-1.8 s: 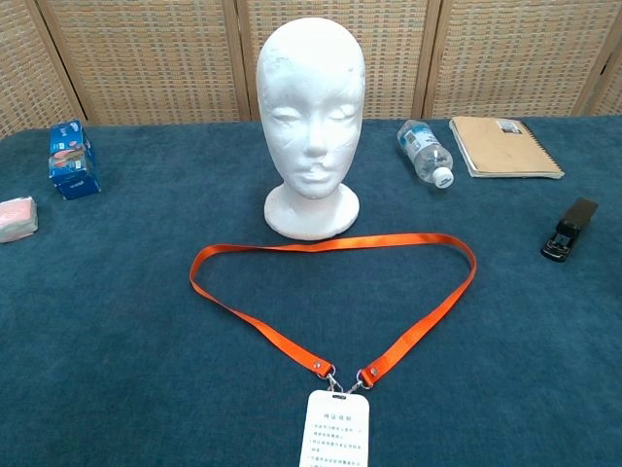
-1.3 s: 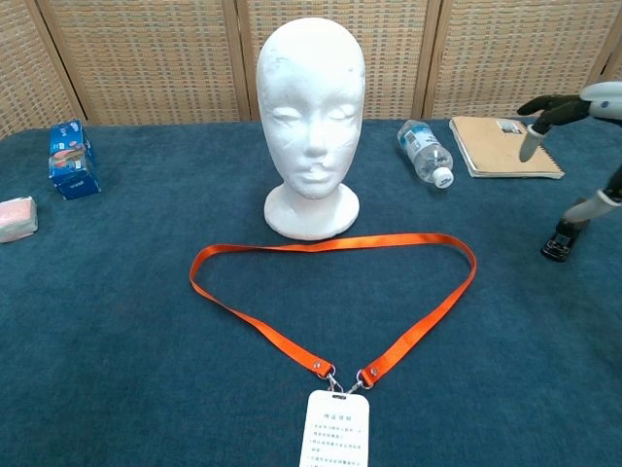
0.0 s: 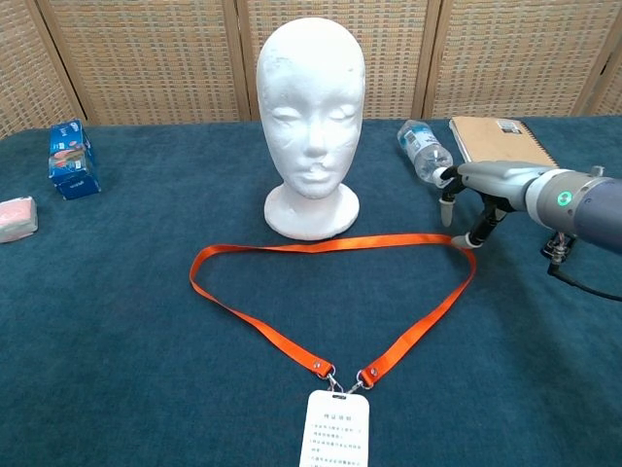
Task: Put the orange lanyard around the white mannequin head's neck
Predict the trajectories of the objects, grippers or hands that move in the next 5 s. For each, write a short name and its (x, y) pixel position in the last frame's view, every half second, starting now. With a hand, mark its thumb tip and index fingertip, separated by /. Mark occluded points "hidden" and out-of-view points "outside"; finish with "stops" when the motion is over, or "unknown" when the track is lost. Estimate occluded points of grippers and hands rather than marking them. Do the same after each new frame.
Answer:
orange lanyard with white badge: (335, 345) (335, 345) (336, 343) (340, 340) (339, 335) (337, 334) (337, 334) (337, 336) (336, 334) (328, 314) (321, 224)
left robot hand: outside outside outside (0, 180)/(31, 121) (178, 217)/(196, 193) (224, 243)/(236, 224) (232, 256)/(239, 241) (234, 254)/(234, 248) (230, 249)/(229, 244) (202, 206)/(202, 200) (173, 102)/(171, 94)
right robot hand: (453, 240)/(447, 225) (455, 241)/(457, 236) (450, 238)/(451, 233) (461, 230)/(461, 225) (456, 219)/(455, 215) (450, 219)/(450, 214) (449, 221)/(449, 216) (453, 222)/(453, 217) (454, 219)/(454, 214) (453, 175)/(452, 168) (443, 60)/(441, 54)

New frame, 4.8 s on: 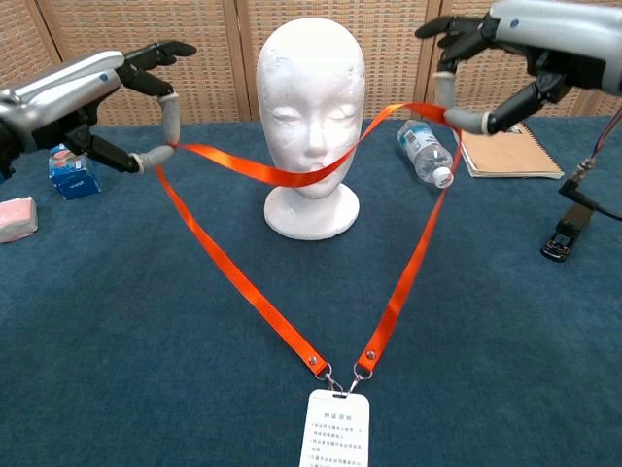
orange lanyard with white badge: (316, 287) (325, 157) (321, 140) (325, 137) (330, 190) (332, 217) (332, 217) (332, 217) (332, 217) (333, 223) (335, 245)
left robot hand: (172, 150)/(172, 142) (178, 49)/(174, 41) (194, 29)/(190, 19) (193, 48)/(198, 26) (182, 35)/(190, 9) (102, 56)/(103, 0) outside outside outside outside outside
right robot hand: (446, 116)/(445, 107) (439, 4)/(437, 0) (438, 0)/(433, 0) (441, 0)/(428, 0) (456, 0)/(447, 0) (521, 25)/(506, 0) (564, 87)/(523, 44) (483, 207)/(437, 177) (426, 255)/(392, 238) (426, 287)/(397, 280) (427, 319)/(394, 317)

